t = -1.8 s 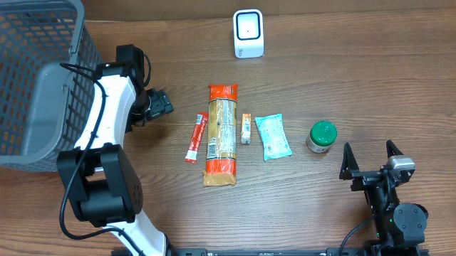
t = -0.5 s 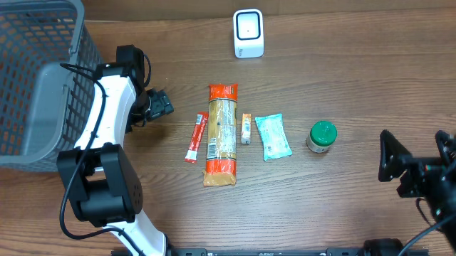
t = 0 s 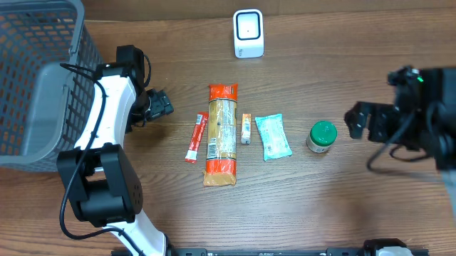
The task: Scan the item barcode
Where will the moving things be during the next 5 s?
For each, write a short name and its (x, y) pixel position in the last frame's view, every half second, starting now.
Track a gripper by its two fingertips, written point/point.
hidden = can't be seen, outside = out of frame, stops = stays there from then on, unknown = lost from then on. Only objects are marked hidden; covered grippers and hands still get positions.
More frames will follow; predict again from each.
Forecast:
robot's right gripper: (347, 118)/(389, 121) (329, 126)/(365, 131) (326, 113)/(361, 119) (326, 113)/(361, 118) (326, 113)/(361, 118) (326, 113)/(361, 118) (326, 113)/(361, 118) (324, 102)/(359, 106) (318, 111)/(353, 118) (307, 129)/(341, 132) (314, 133)/(337, 136)

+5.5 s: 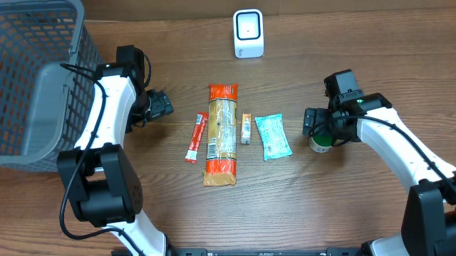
small jar with green lid: (323, 137) (323, 139) (323, 141) (325, 142) (326, 142) (326, 142) (329, 134) (330, 121) (328, 88) (292, 42) (255, 23)
robot's right gripper: (307, 127)/(341, 131) (313, 126)/(334, 127) (312, 136)/(337, 137) (312, 141)/(337, 143) (312, 143)/(338, 145) (315, 143)/(335, 144) (317, 132)/(340, 133) (312, 124)/(335, 124) (317, 95)/(344, 95) (276, 35)/(302, 32) (243, 25)/(266, 21)

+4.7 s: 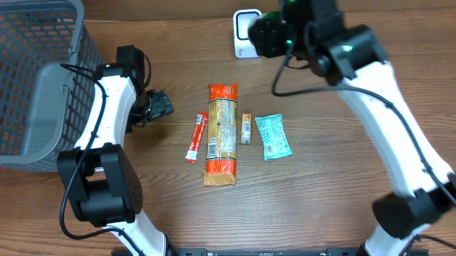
small jar with green lid: (266, 28) (247, 20) (245, 14) (244, 10) (246, 11) (247, 12) (250, 10) (252, 8) hidden (358, 98) (364, 120)
robot's right gripper: (253, 32)/(277, 27) (238, 21)/(260, 17) (234, 9)/(255, 5) (240, 7)/(260, 5) (241, 3)/(261, 2) (241, 5)/(261, 3) (243, 6)/(263, 5) (244, 4)/(264, 3) outside (342, 94)/(366, 93) (353, 123)/(377, 126)

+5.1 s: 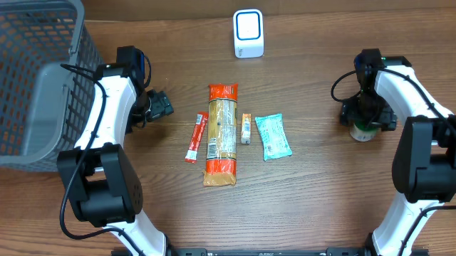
teal packet: (273, 137) (273, 137) (273, 137) (277, 139) (283, 142) (290, 154) (296, 168) (296, 164) (297, 151) (299, 142) (299, 143)
robot's right gripper: (349, 125)/(382, 130) (346, 97)/(382, 105) (305, 99)/(332, 104) (276, 135)/(293, 132) (288, 144)/(293, 143) (304, 168)/(307, 168) (299, 157)/(306, 158) (293, 166)/(293, 166) (289, 163)/(289, 163) (295, 145)/(295, 145) (287, 143)/(287, 143)

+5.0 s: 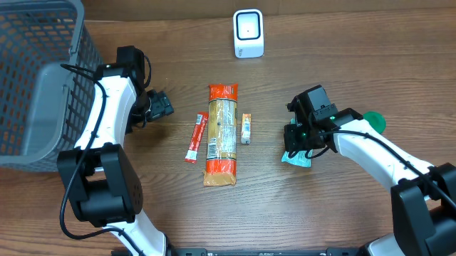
robot's right gripper: (287, 143)/(287, 143) (287, 154)/(287, 154) (286, 152)/(286, 152) (299, 158)/(300, 158) (304, 160)/(305, 160) (308, 173)/(308, 173) (300, 150)/(301, 150) (305, 149)/(306, 149) (305, 152)/(307, 152) (298, 136)/(317, 136) (317, 130)/(332, 130)

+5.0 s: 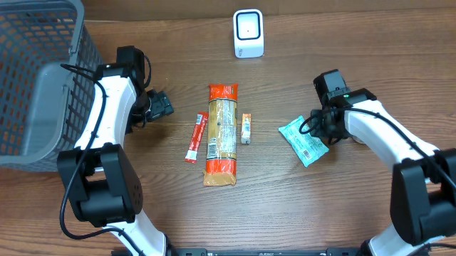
teal packet: (304, 141) (297, 146) (297, 152) (297, 152) (297, 152) (297, 152) (296, 151) (299, 151) (299, 138) (299, 102) (302, 57)
robot's right gripper: (317, 130)/(332, 130) (308, 160)/(322, 161) (300, 145)/(322, 146) (307, 139)/(328, 137) (304, 146)/(327, 144) (301, 145)/(324, 143) (301, 145)/(322, 143) (310, 145)/(311, 145) (314, 126)/(314, 126) (312, 104)/(313, 104) (316, 58)/(318, 58)

